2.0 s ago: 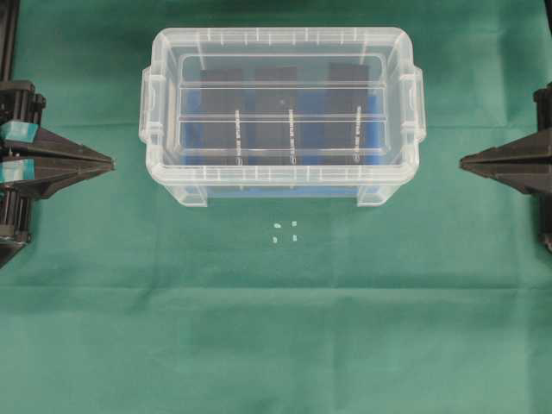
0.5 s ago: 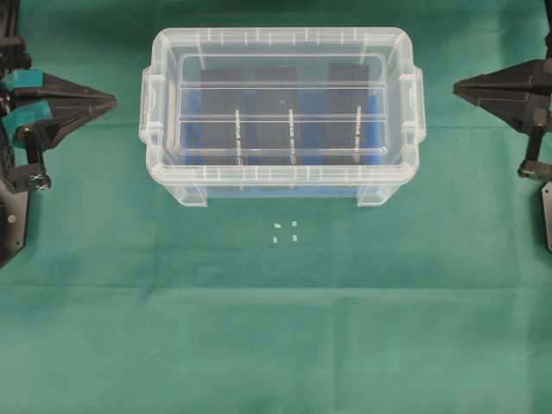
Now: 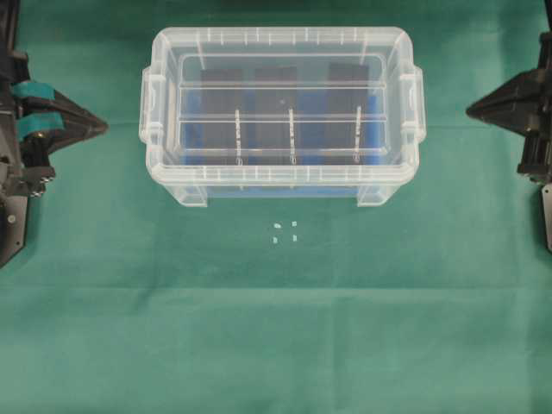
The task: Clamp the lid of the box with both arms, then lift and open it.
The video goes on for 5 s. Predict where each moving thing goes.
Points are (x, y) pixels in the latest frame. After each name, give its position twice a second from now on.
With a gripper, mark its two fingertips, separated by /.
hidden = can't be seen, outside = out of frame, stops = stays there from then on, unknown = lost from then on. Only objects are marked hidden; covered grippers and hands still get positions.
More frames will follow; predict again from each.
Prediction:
robot's left gripper: (103, 123)/(104, 124) (89, 139)/(90, 140) (92, 141)/(93, 142) (95, 147)/(95, 148) (88, 161)/(88, 162) (91, 154)/(91, 155) (118, 136)/(118, 137) (142, 121)/(142, 122) (142, 121)/(142, 122) (142, 120)/(142, 121) (134, 119)/(134, 120)
robot's right gripper: (476, 104)/(476, 101) (500, 123)/(500, 121) (491, 124)/(492, 121) (482, 125)/(483, 123) (484, 121)/(484, 119) (472, 121)/(472, 118) (437, 113)/(437, 110) (419, 105)/(419, 103) (417, 105)/(417, 102) (415, 103)/(415, 100) (415, 97)/(415, 94)

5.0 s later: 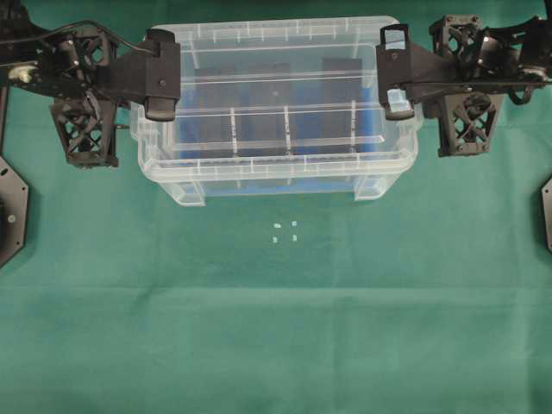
clear plastic box lid: (275, 96) (276, 90) (279, 90) (279, 102) (278, 125) (277, 166) (274, 218) (269, 269) (268, 287) (260, 304) (242, 321)
robot's left gripper: (134, 119)/(134, 120) (131, 112)/(131, 113) (131, 111)/(131, 112) (129, 117)/(129, 119) (128, 136)/(128, 138) (126, 184)/(126, 185) (119, 230)/(119, 231) (112, 275)/(112, 277) (114, 287)/(114, 288) (120, 305)/(120, 306) (149, 309)/(149, 310)
robot's right gripper: (415, 97)/(415, 94) (418, 91)/(419, 88) (424, 91)/(424, 88) (425, 96)/(425, 93) (428, 121)/(428, 118) (430, 158)/(430, 155) (432, 206)/(432, 203) (428, 256)/(427, 253) (424, 273)/(424, 270) (408, 284)/(408, 281) (382, 299)/(382, 296)

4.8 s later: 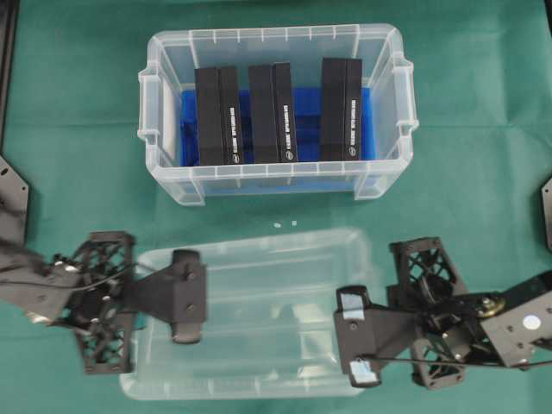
clear plastic box lid: (248, 316) (230, 330) stops
robot's left gripper: (137, 307)/(137, 309) (158, 312)/(158, 313) (157, 312)/(157, 313) (159, 323)/(159, 324) (136, 319)/(136, 320) (125, 314)/(124, 316) (134, 321)/(134, 322) (151, 289)/(151, 290) (150, 278)/(149, 279) (162, 190)/(162, 191) (144, 104)/(144, 105)
robot's right gripper: (390, 294)/(390, 291) (382, 304)/(381, 301) (382, 304)/(382, 301) (389, 300)/(388, 297) (404, 284)/(404, 280) (410, 280)/(410, 277) (404, 274)/(404, 270) (410, 241)/(410, 237) (415, 224)/(414, 220) (419, 137)/(420, 133) (449, 39)/(450, 36)

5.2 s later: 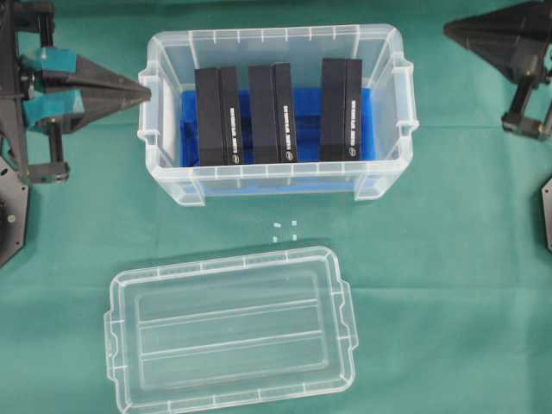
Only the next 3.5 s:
robot's left gripper: (145, 91)/(145, 93) (134, 75)/(134, 76) (125, 77)/(125, 79) (121, 111)/(121, 112) (120, 118)/(121, 119) stops
robot's right gripper: (454, 19)/(455, 15) (446, 34)/(447, 30) (446, 38)/(447, 35) (443, 49)/(444, 46) (437, 71)/(438, 68) (436, 76)/(437, 73) (435, 84)/(435, 80) (435, 84)/(435, 81)

